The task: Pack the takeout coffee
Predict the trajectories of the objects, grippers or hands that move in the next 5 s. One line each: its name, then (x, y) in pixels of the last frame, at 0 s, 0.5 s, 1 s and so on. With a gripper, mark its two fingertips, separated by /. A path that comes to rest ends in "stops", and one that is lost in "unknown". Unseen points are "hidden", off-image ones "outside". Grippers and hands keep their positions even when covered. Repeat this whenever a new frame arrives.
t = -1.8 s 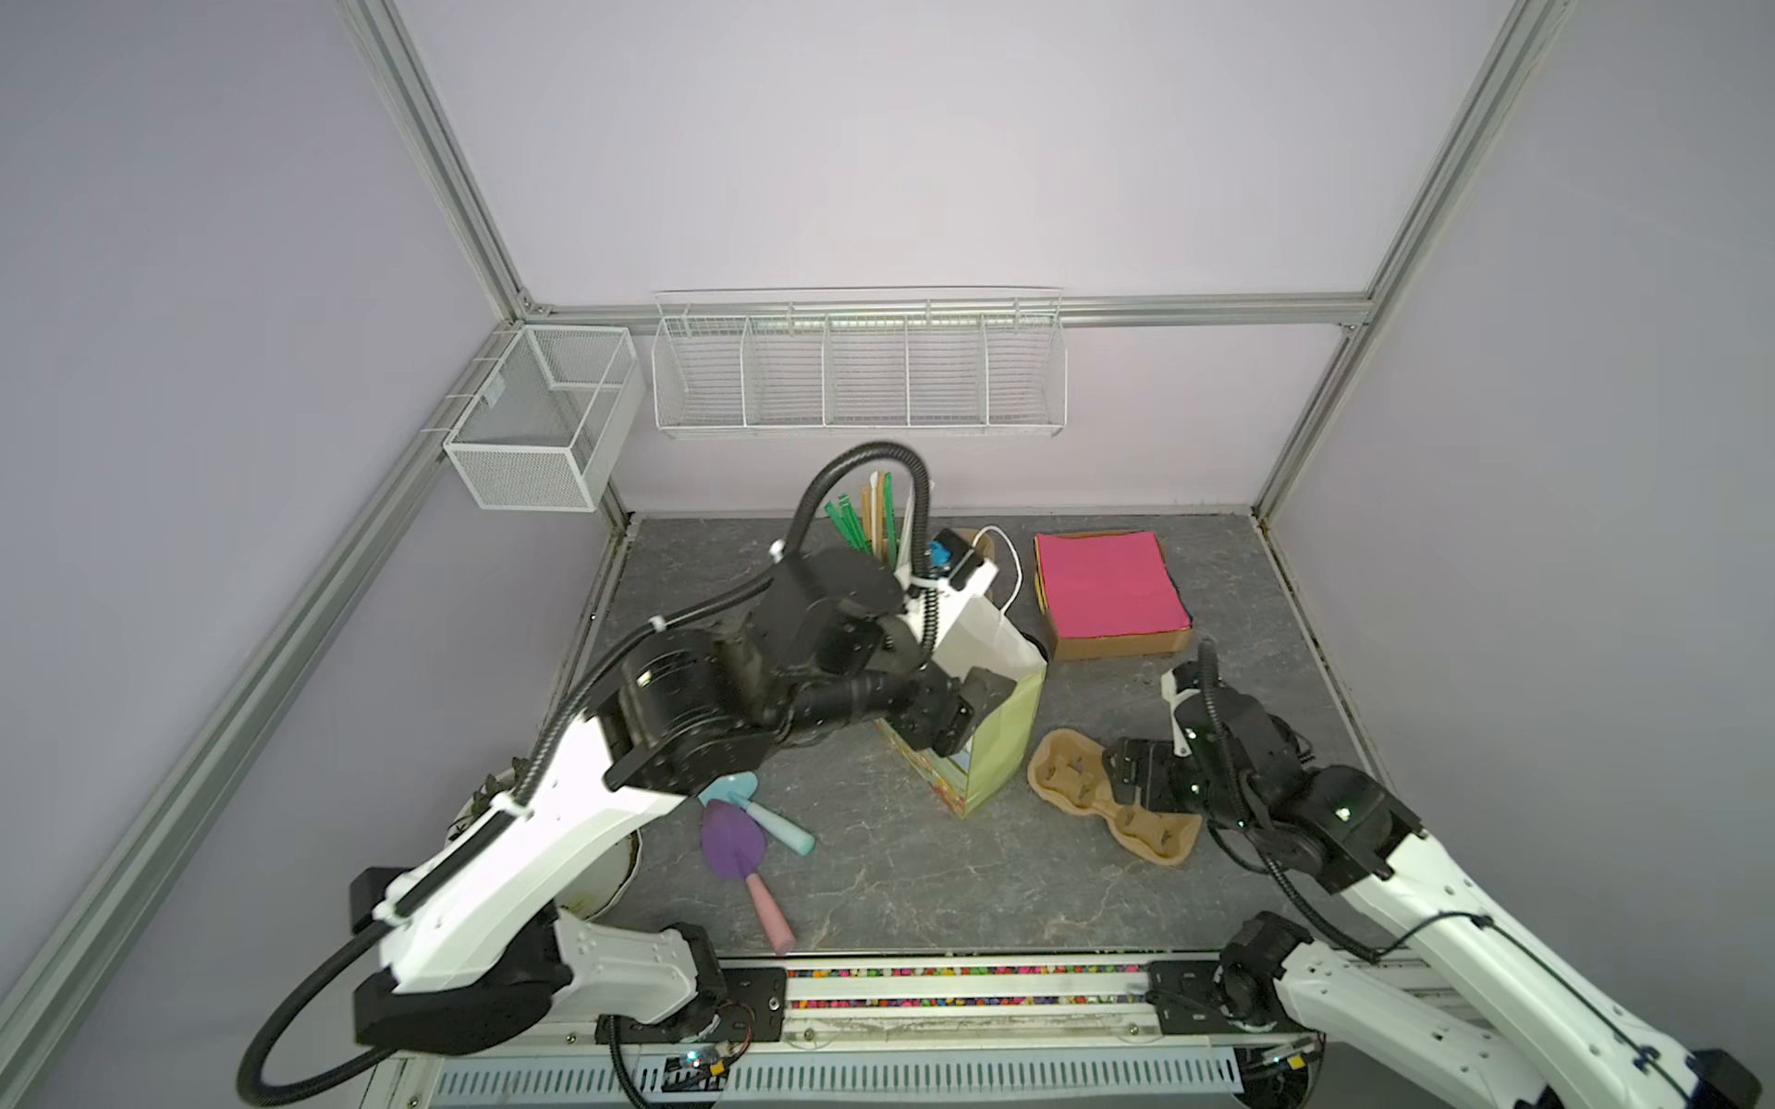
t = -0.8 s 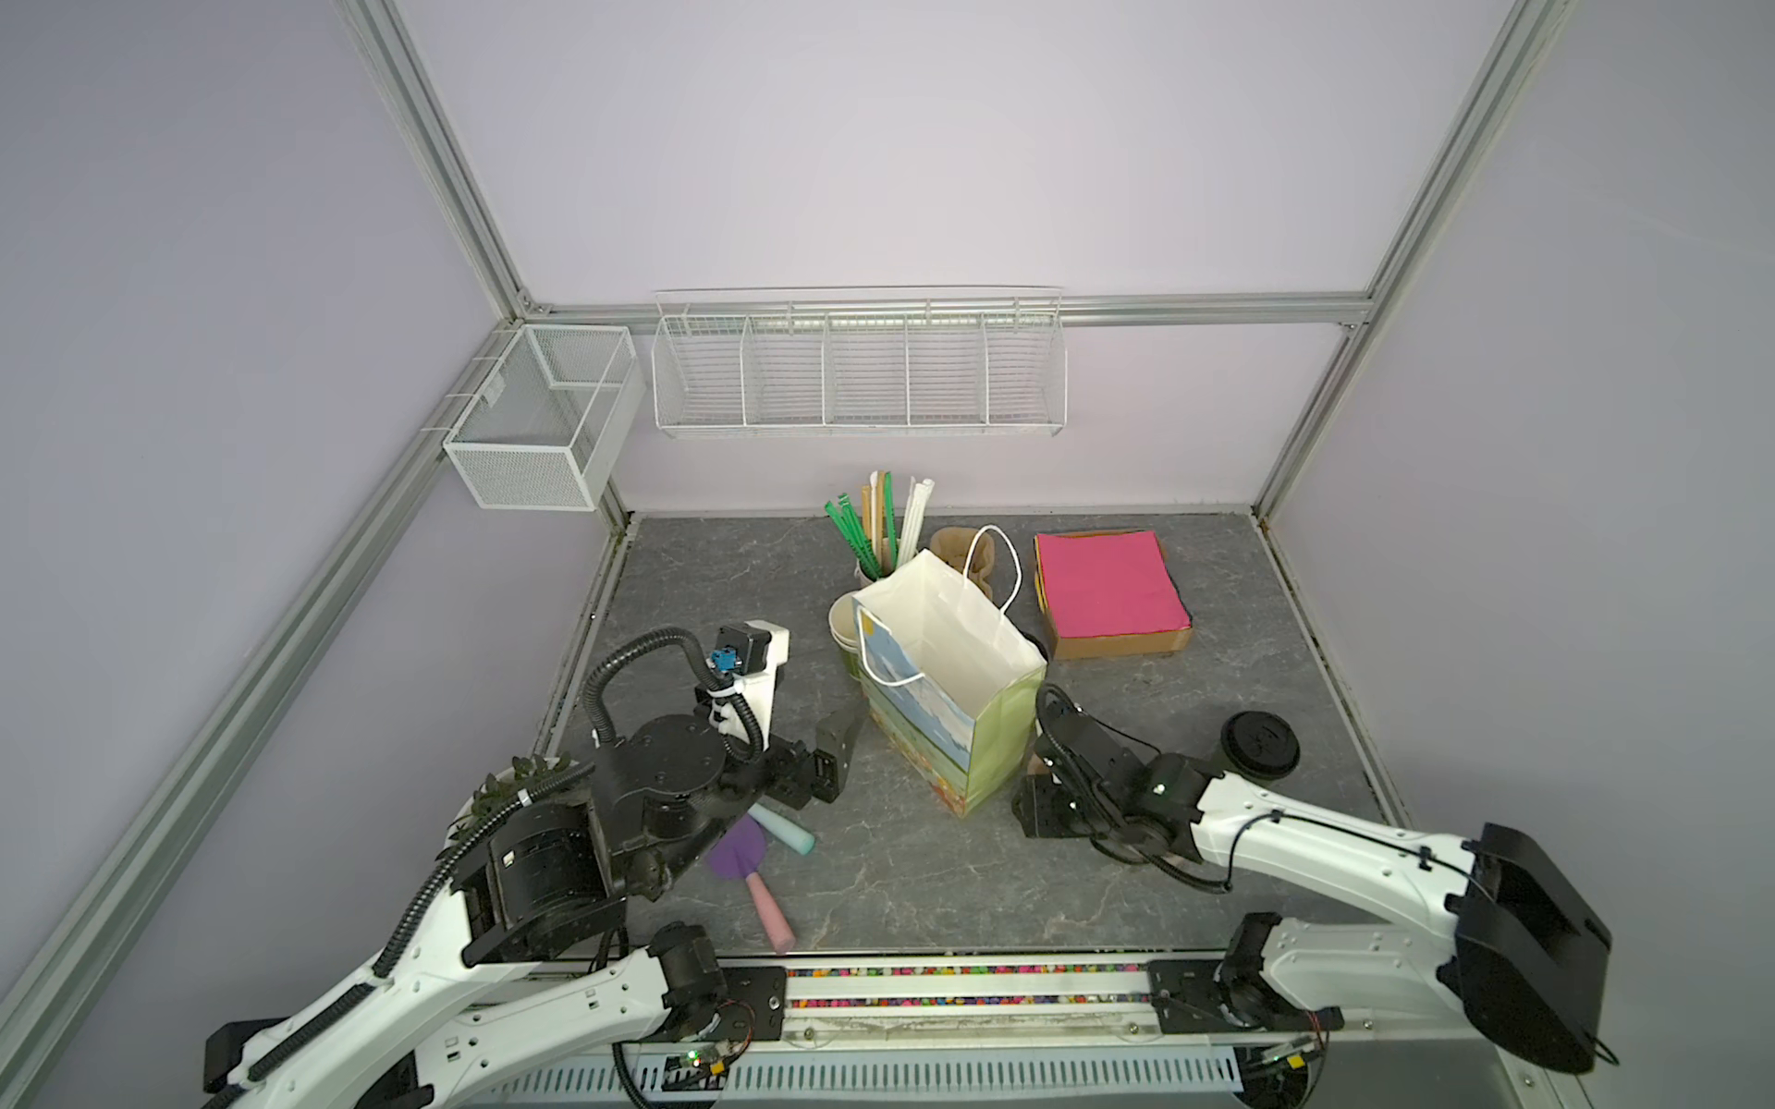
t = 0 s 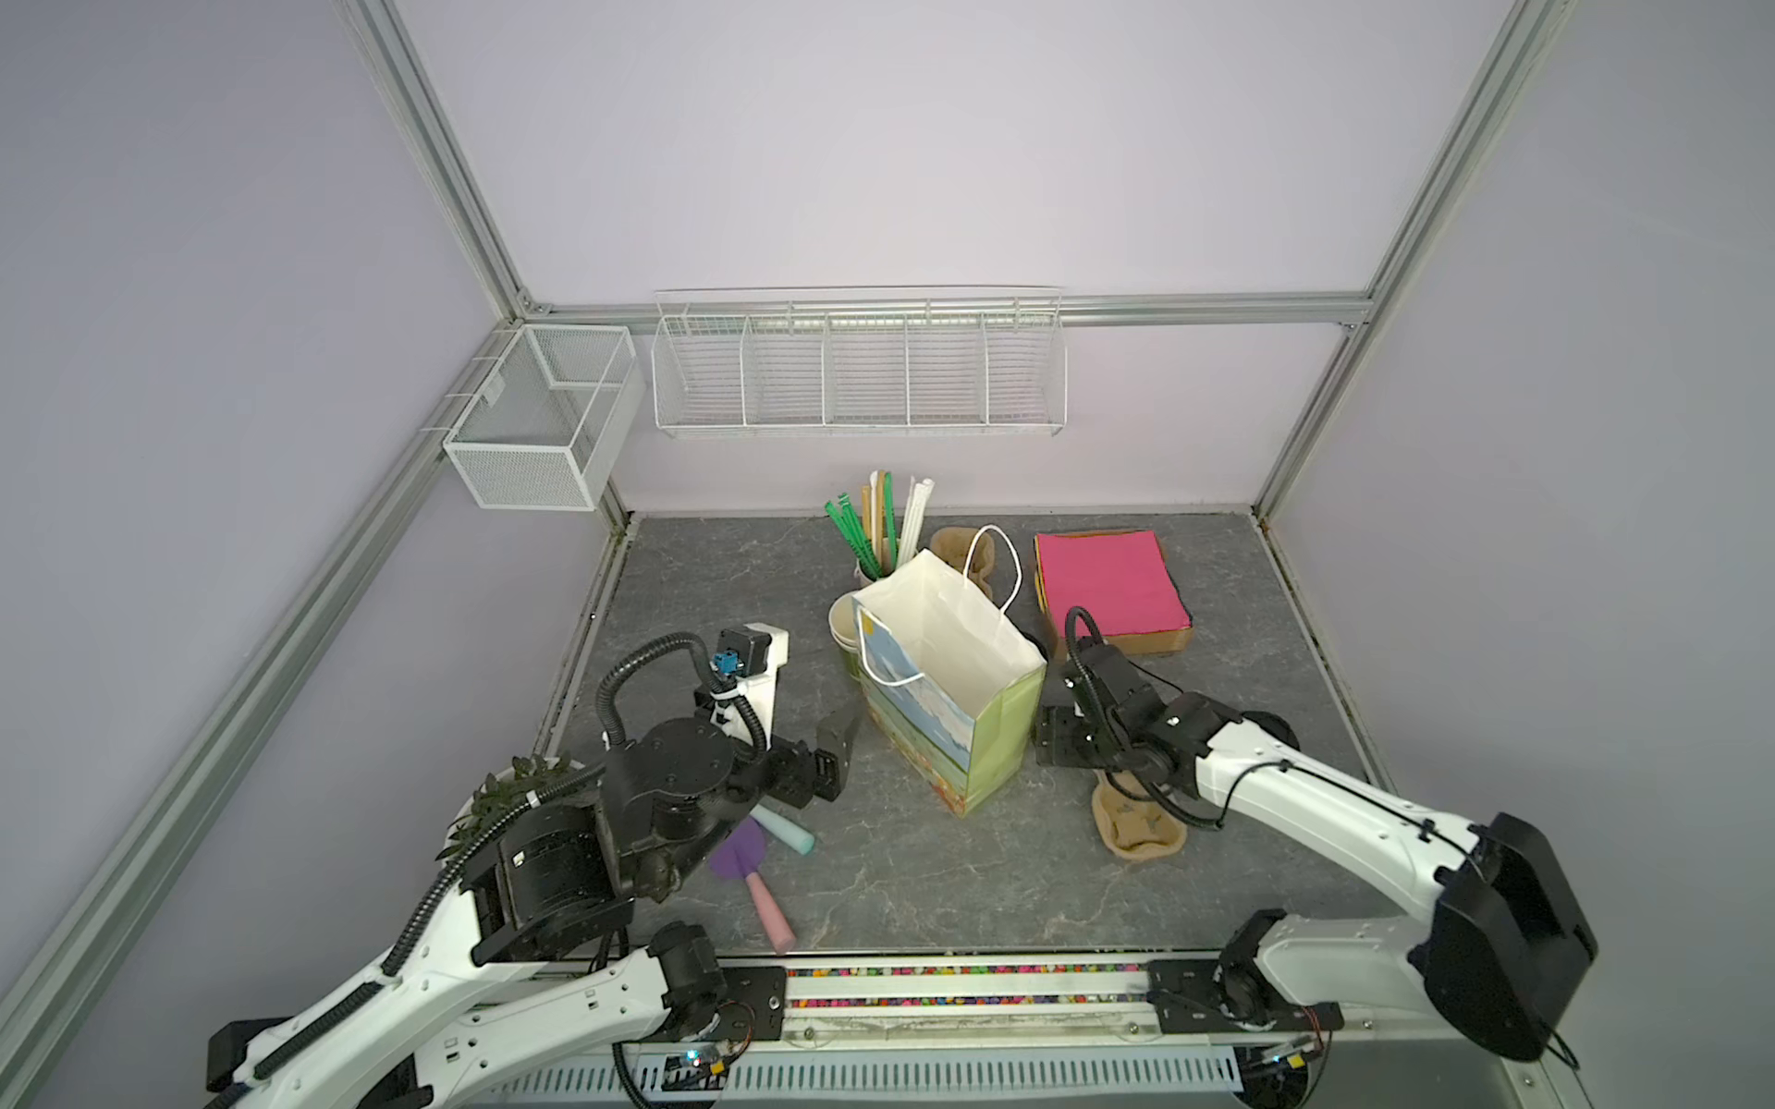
brown pulp cup carrier: (1126, 785) (1126, 782) (1126, 782) (1128, 782) (1129, 782) (1129, 782) (1129, 782) (1135, 764) (1148, 686) (1065, 622) (970, 584)
robot's left gripper: (783, 674)/(864, 703) (792, 678)/(872, 708) (780, 675)/(862, 704) (771, 674)/(855, 703) (771, 676)/(855, 705) (772, 678)/(856, 707) (773, 678)/(857, 708) (772, 678)/(857, 708) (764, 678)/(850, 707) (806, 654)/(893, 681) (669, 647)/(767, 656)
robot's right gripper: (1033, 735)/(1085, 738) (1087, 768)/(1153, 764) (1093, 777)/(1157, 773) (1088, 780)/(1152, 775) (1092, 774)/(1155, 769) (1090, 781)/(1153, 776) (1089, 780)/(1149, 775) (1100, 768)/(1154, 764) (1113, 684)/(1173, 677) (1017, 630)/(1073, 603) (917, 580)/(968, 547)

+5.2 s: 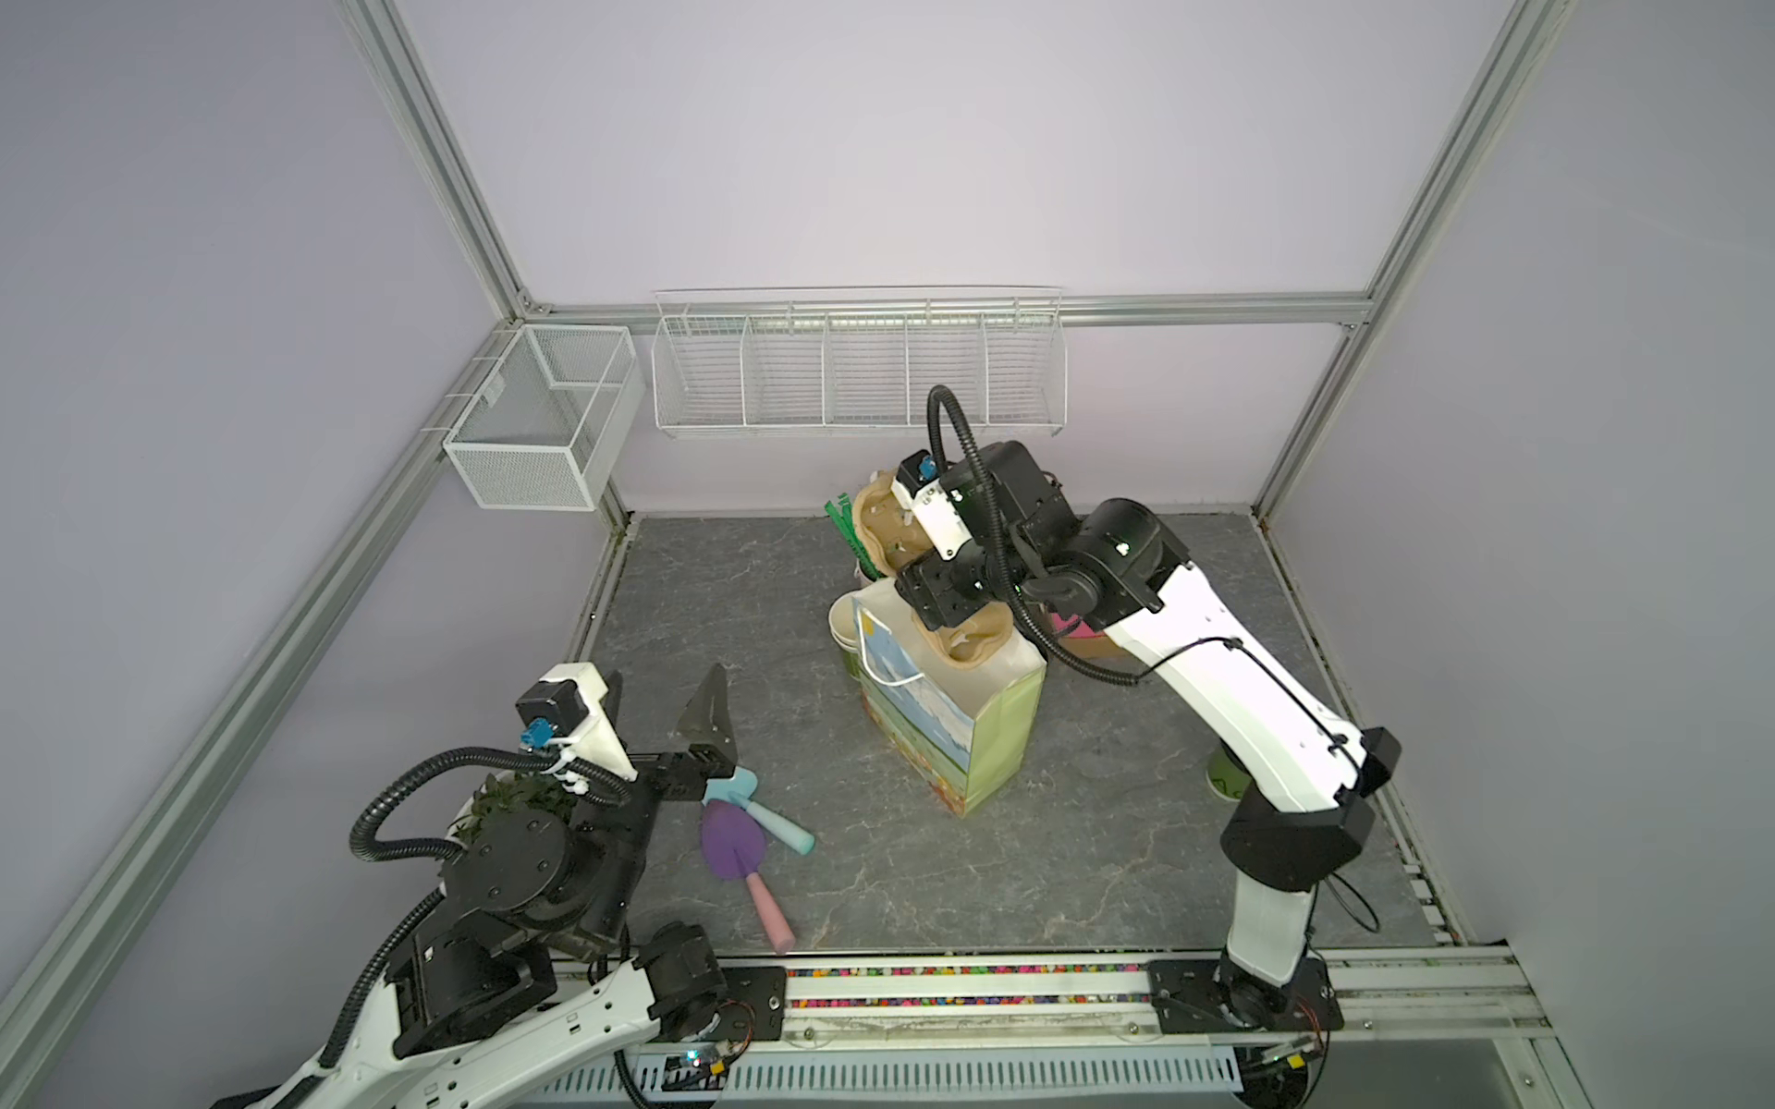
paper gift bag: (951, 682) (951, 682) (952, 685) (955, 691) (960, 695) (966, 700) stops
brown pulp cup carrier: (932, 568) (935, 610) (943, 631) (953, 642) (958, 654) (962, 669) (973, 686) (976, 696) hidden hidden hidden
robot's right gripper: (900, 588)/(949, 554) (904, 619)/(950, 584) (918, 640)/(962, 606) (929, 649)/(974, 616) (935, 673)/(978, 639) (941, 693)/(982, 659) (944, 720)/(984, 686) (943, 742)/(983, 712) (942, 753)/(986, 725) (936, 753)/(993, 719) (932, 742)/(987, 711)

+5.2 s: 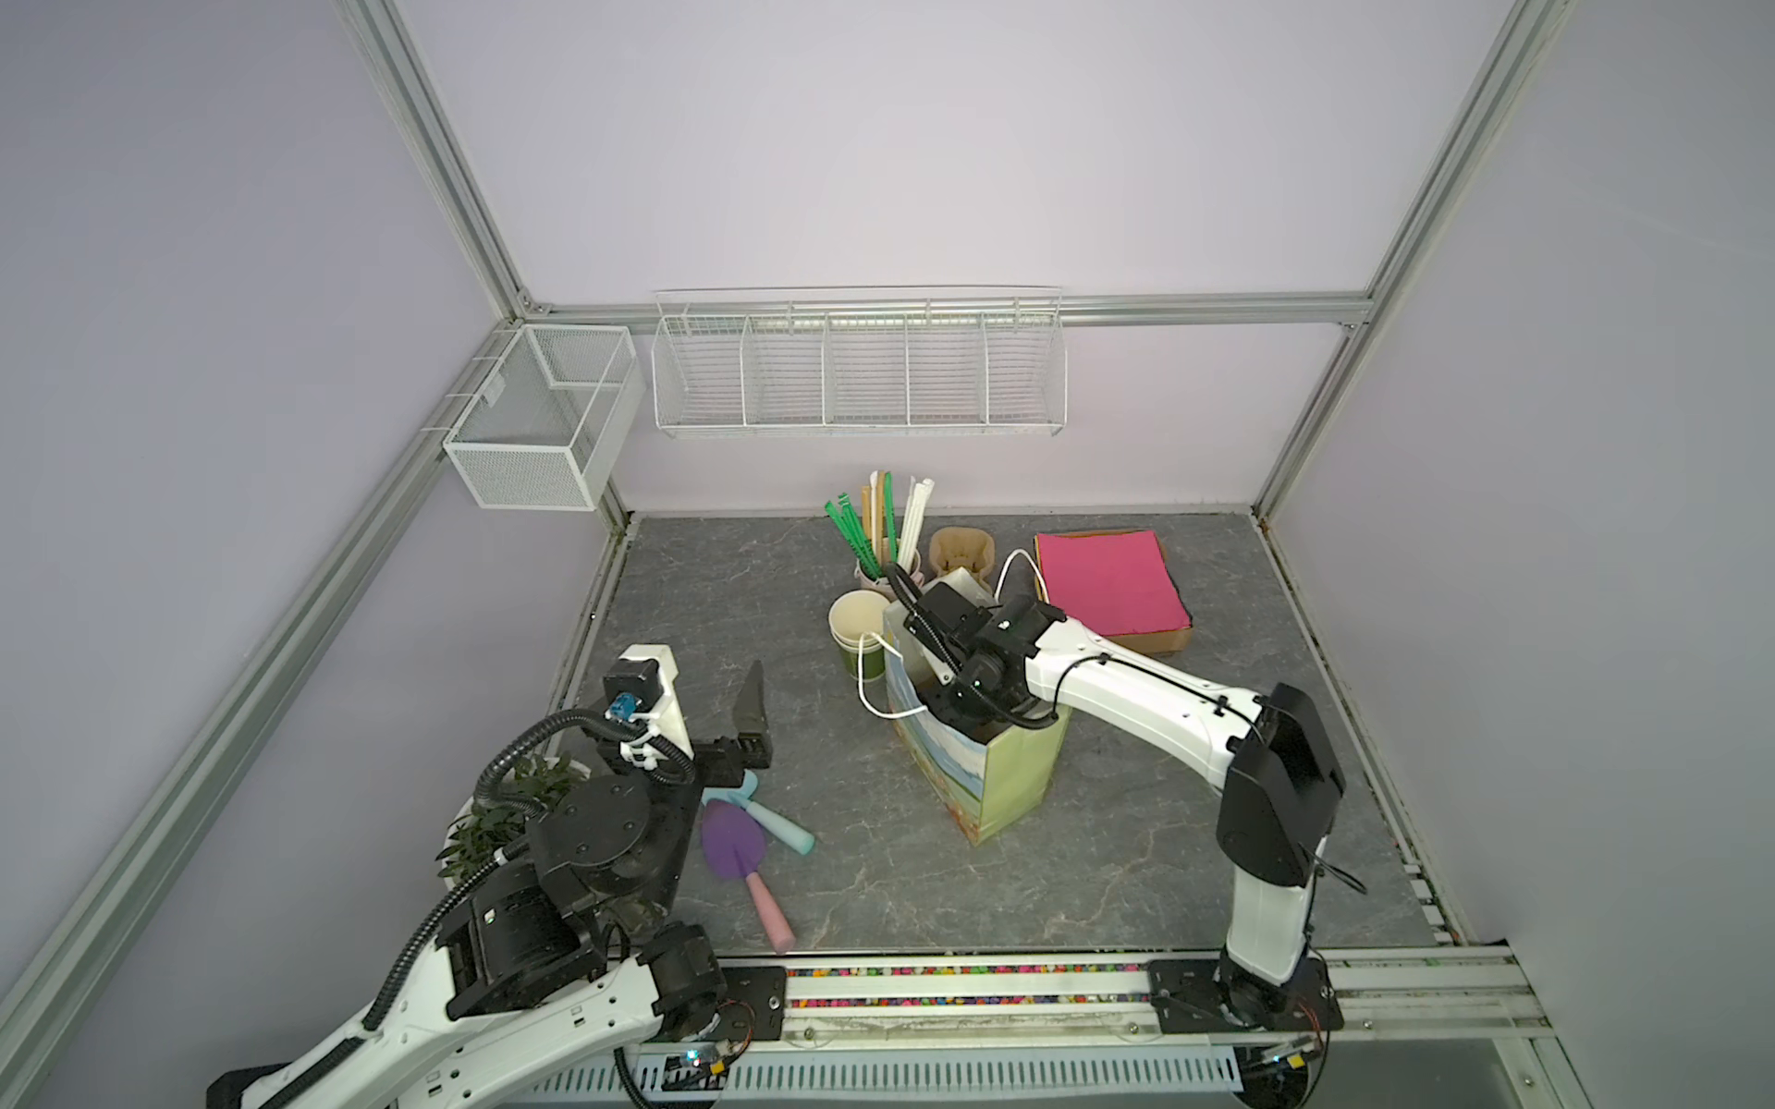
paper gift bag: (976, 710) (980, 706) (988, 703) (996, 700) (1000, 697) (1000, 696) (992, 706) (986, 722) (989, 729) (1012, 728) (1015, 701)
brown pulp cup carrier: hidden hidden (987, 702) (998, 697) (1003, 698) (1007, 705) (1001, 720) (993, 733) (988, 740) (1013, 731) (1032, 713)
robot's left gripper: (659, 662)/(760, 665) (672, 661)/(773, 667) (679, 660)/(780, 668) (779, 666)/(868, 685) (819, 717)/(883, 723) (875, 695)/(879, 696) (894, 669)/(897, 670) (883, 657)/(886, 657) (893, 653)/(896, 653) stops
robot's right gripper: (927, 732)/(982, 701) (919, 710)/(974, 681) (914, 697)/(970, 666) (917, 696)/(973, 665) (931, 696)/(988, 666) (935, 696)/(991, 666) (928, 702)/(980, 672) (926, 721)/(968, 689) (925, 734)/(961, 693) (932, 748)/(957, 697) (929, 732)/(955, 684)

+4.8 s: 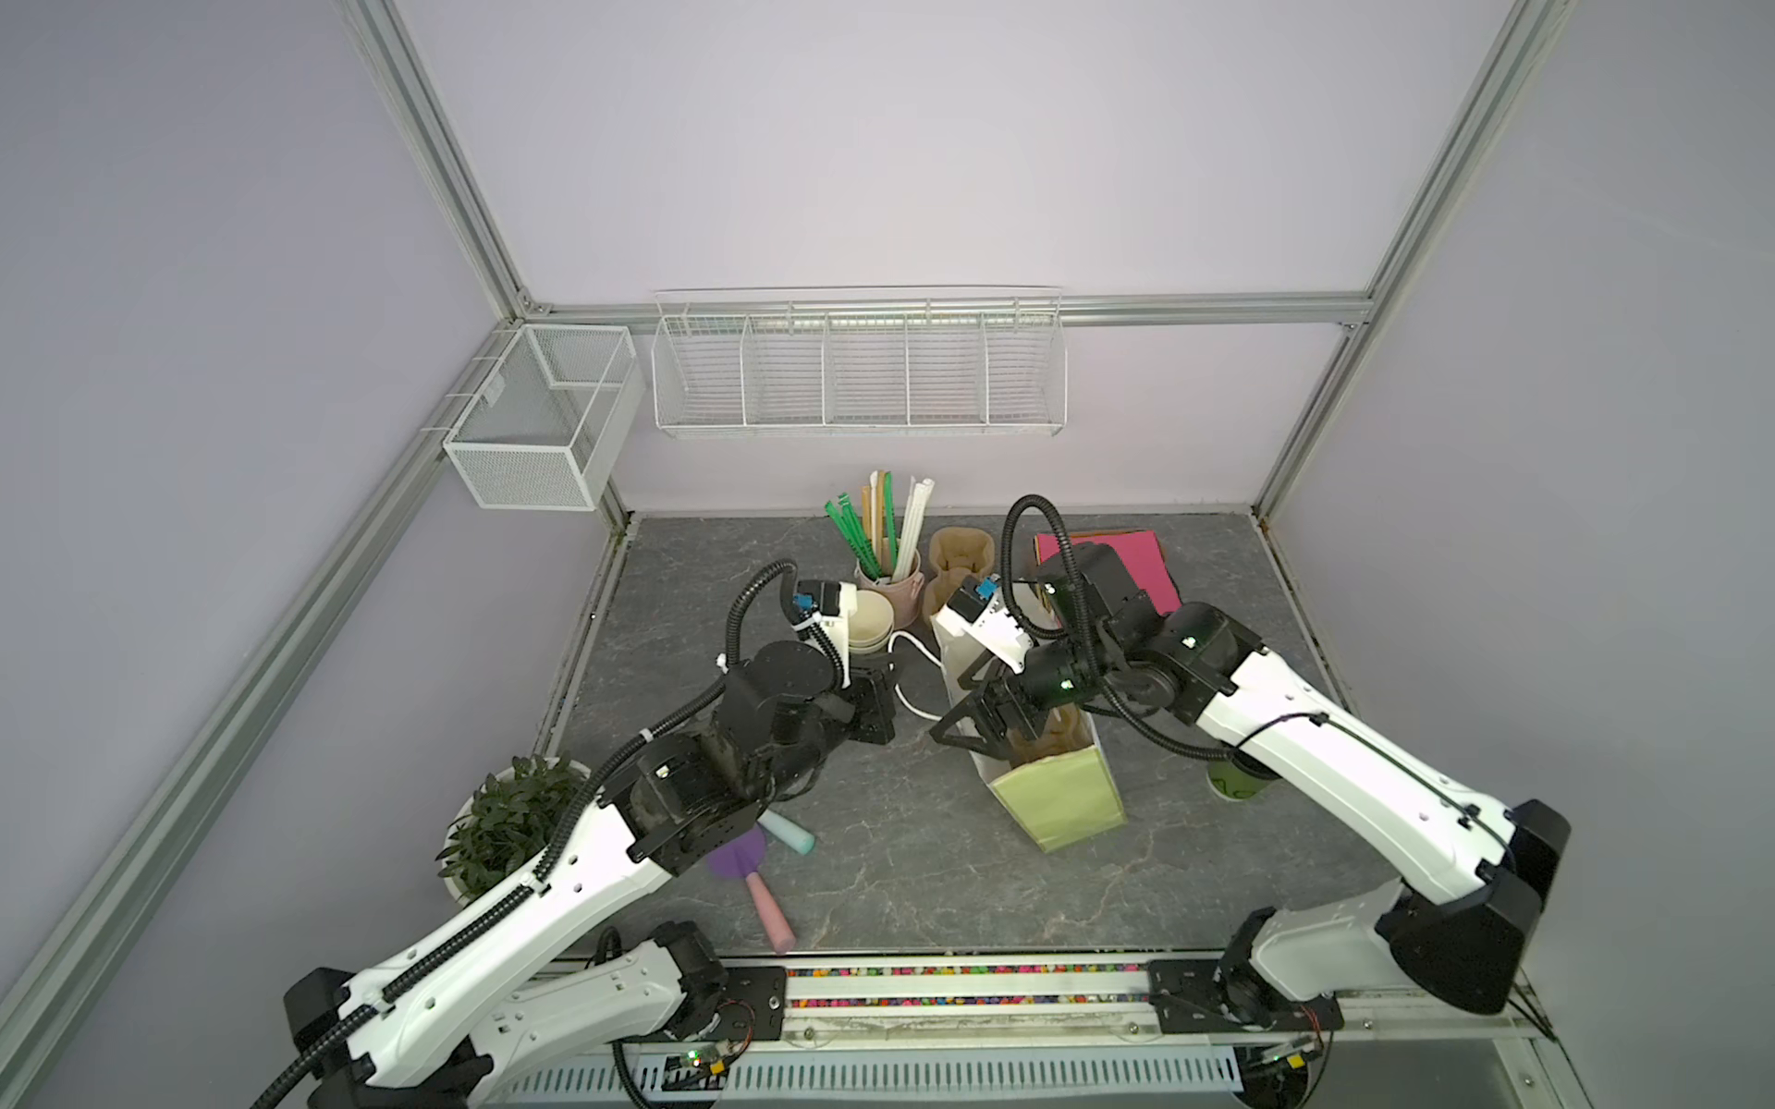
paper gift bag: (1029, 726) (1018, 718) (1027, 718) (1015, 721) (990, 737) stops
brown pulp cup carrier: (1032, 724) (1027, 723) (1025, 721) (1008, 726) (981, 740) (979, 740) stops
robot's left gripper: (897, 660)/(901, 660) (899, 661)/(903, 662) (899, 661)/(903, 661) (901, 658)/(904, 659) (902, 665)/(905, 666) (896, 668)/(899, 669) (897, 679)/(900, 680) (883, 691)/(886, 692) (884, 714)/(887, 714) (896, 682)/(899, 683) (917, 678)/(920, 679)
robot's right gripper: (933, 736)/(959, 687) (925, 734)/(939, 687) (942, 737)/(921, 692) (961, 699)/(913, 660) (956, 640)/(905, 619) (1017, 626)/(1014, 580) (1008, 624)/(1043, 607) (1045, 626)/(1078, 620) (1047, 640)/(1079, 636) (1092, 620)/(1161, 615) (1208, 698)/(1288, 714)

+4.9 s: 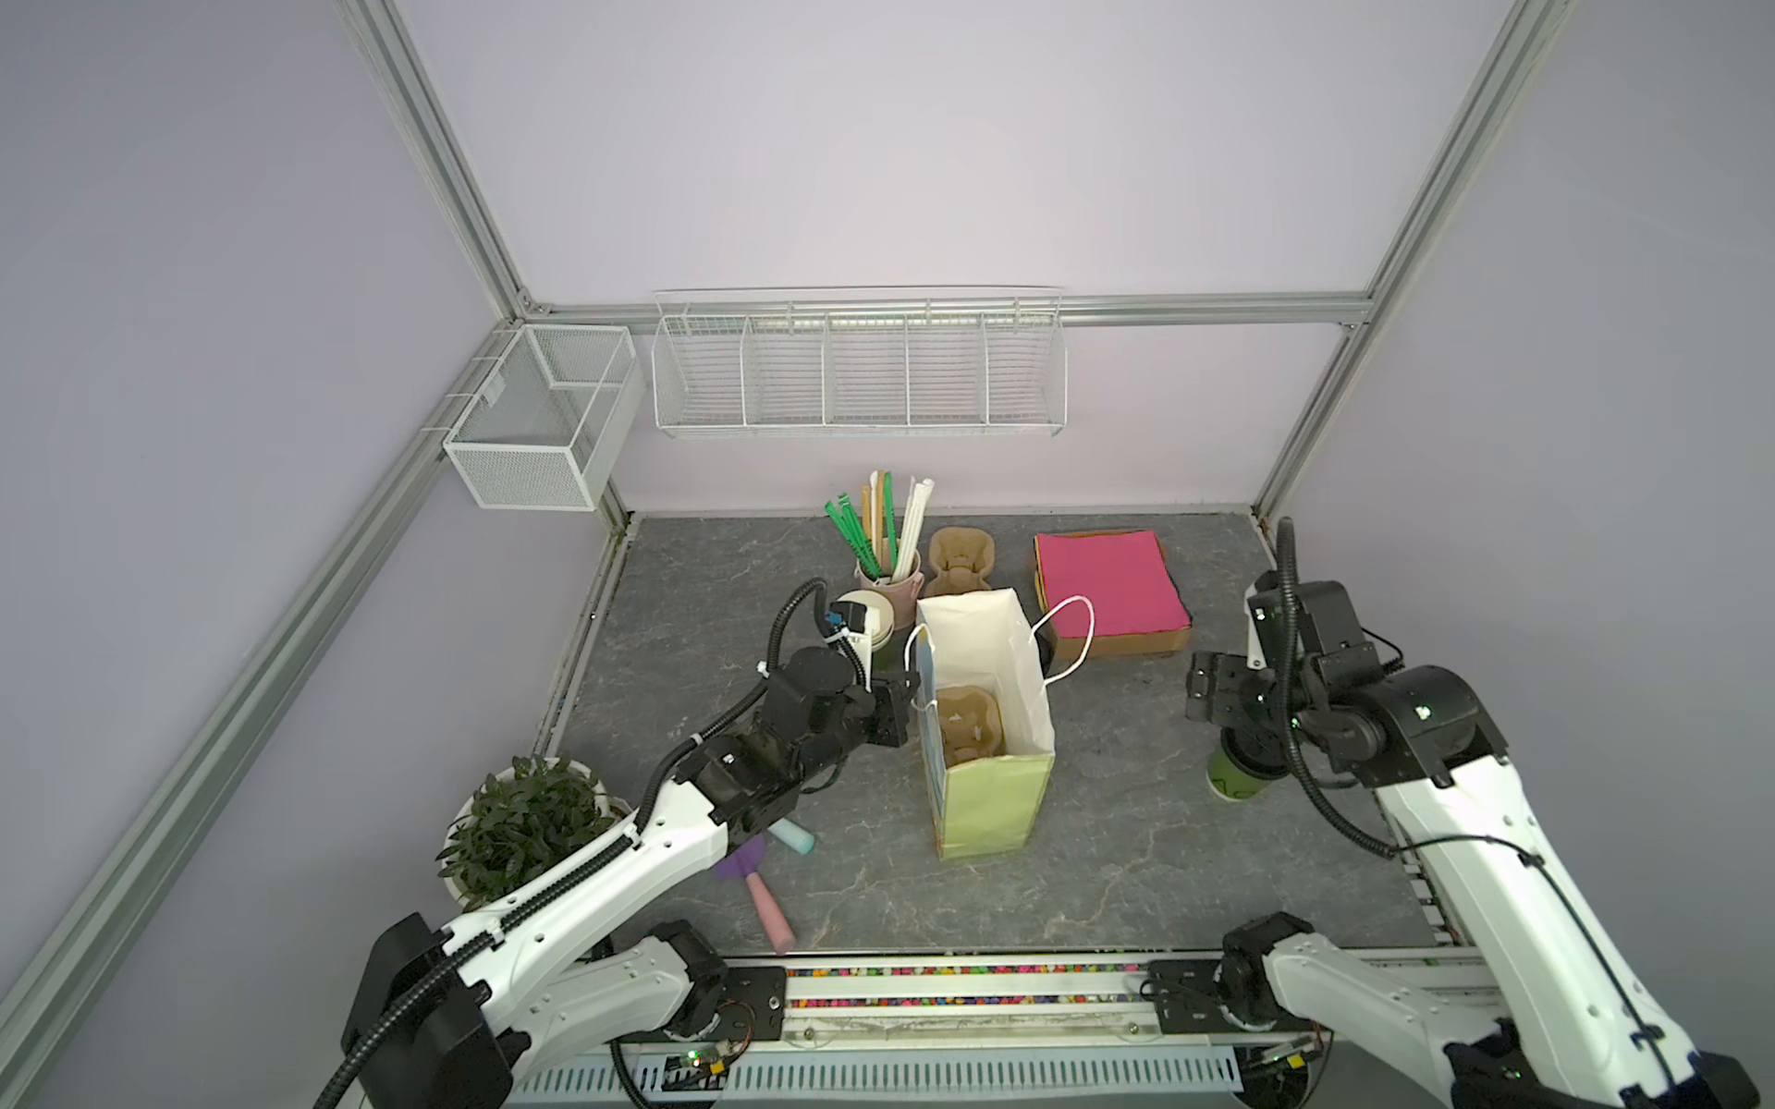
green cup with black lid: (1251, 754) (1251, 754) (1251, 754) (1251, 754) (1251, 754) (1251, 754) (1251, 754) (1251, 754) (1249, 754) (1240, 754) (1205, 758)
robot's left gripper: (914, 679)/(916, 679) (932, 691)/(935, 691) (902, 689)/(934, 689) (839, 677)/(904, 676) (828, 680)/(900, 678) stops
robot's right gripper: (1191, 680)/(1269, 691) (1231, 737)/(1309, 765) (1231, 739)/(1306, 770) (1222, 729)/(1292, 763) (1226, 716)/(1295, 751) (1228, 719)/(1302, 756) (1228, 720)/(1300, 754) (1231, 722)/(1295, 753) (1232, 724)/(1293, 753) (1229, 726)/(1286, 753) (1184, 733)/(1241, 753)

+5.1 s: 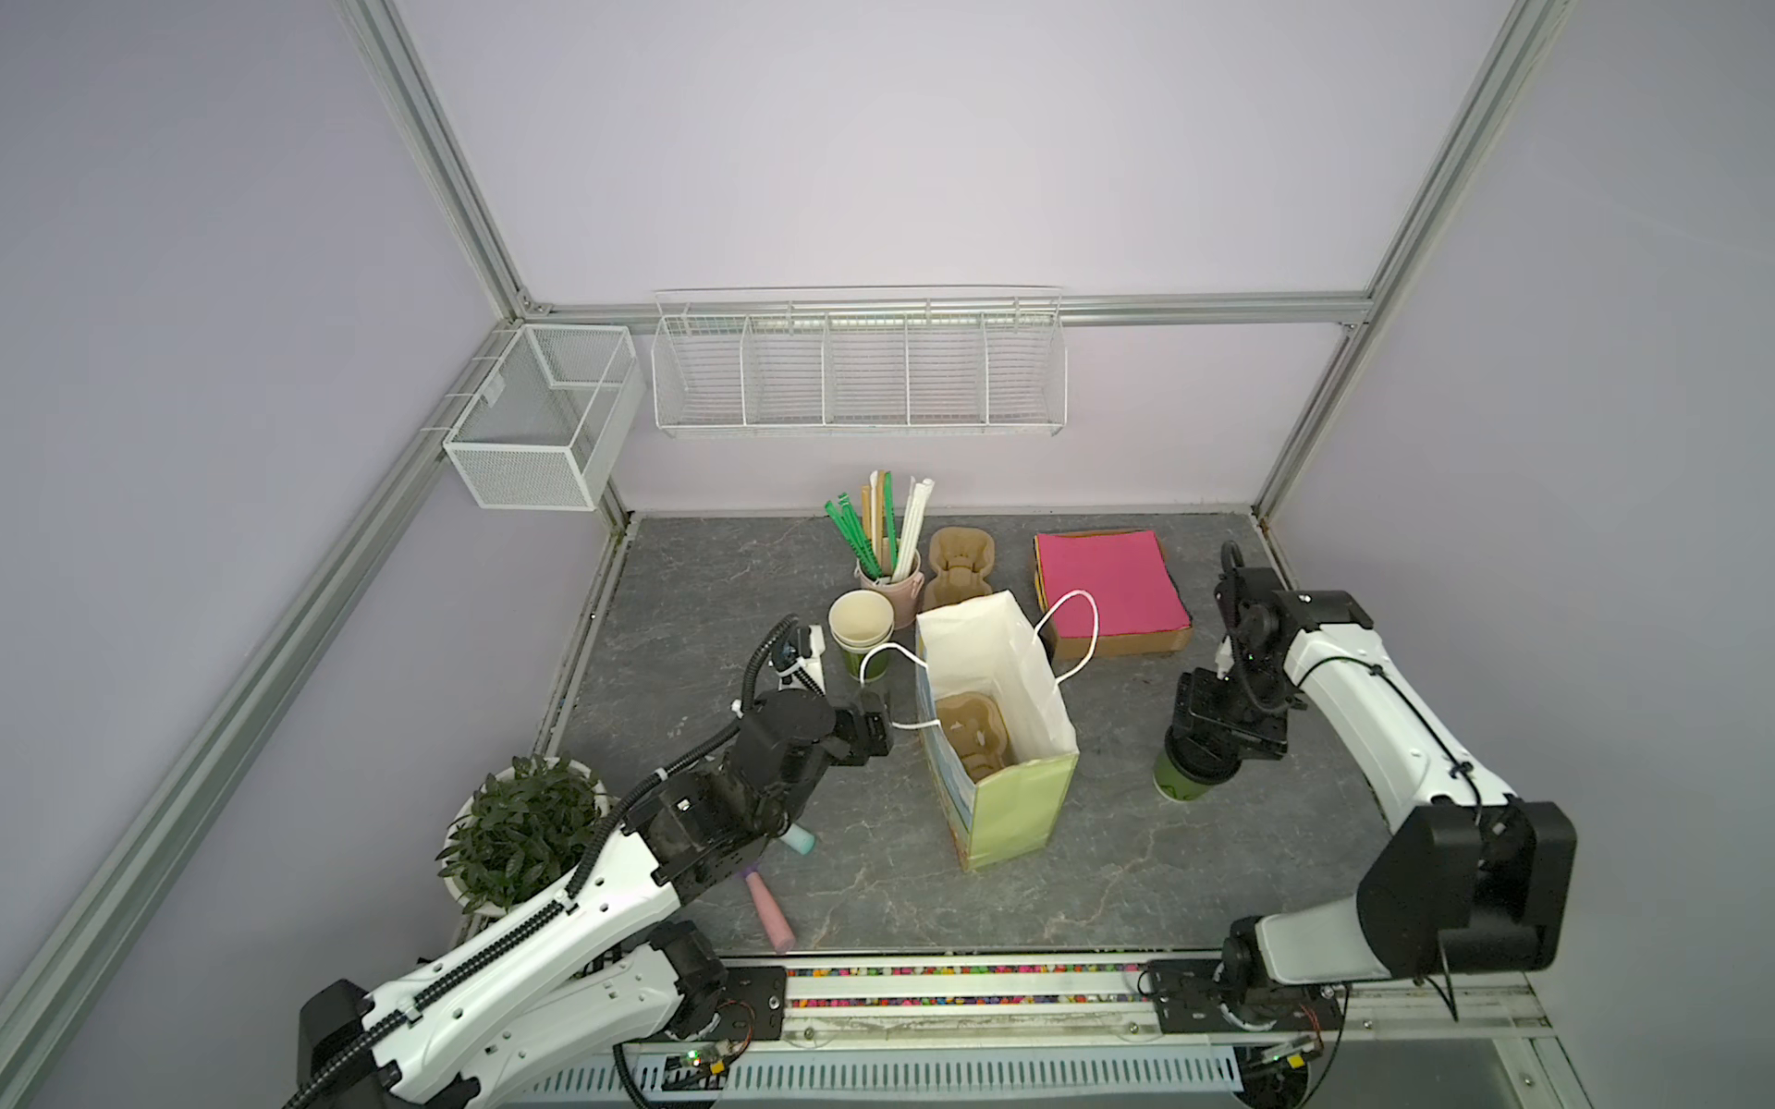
green cup with black lid: (1195, 760) (1189, 766) (1188, 758) (1186, 720) (1165, 673) (1123, 643) (1083, 638) (1053, 663) (1018, 710) (1009, 724) (1007, 724)
robot's right gripper: (1177, 735)/(1236, 754) (1168, 746)/(1229, 761) (1168, 747)/(1227, 756) (1165, 721)/(1229, 718) (1154, 673)/(1220, 664) (1130, 656)/(1192, 638) (1088, 658)/(1145, 630) (1041, 677)/(1096, 648) (1010, 717)/(1065, 692) (994, 730)/(1048, 706) (987, 739)/(1042, 718)

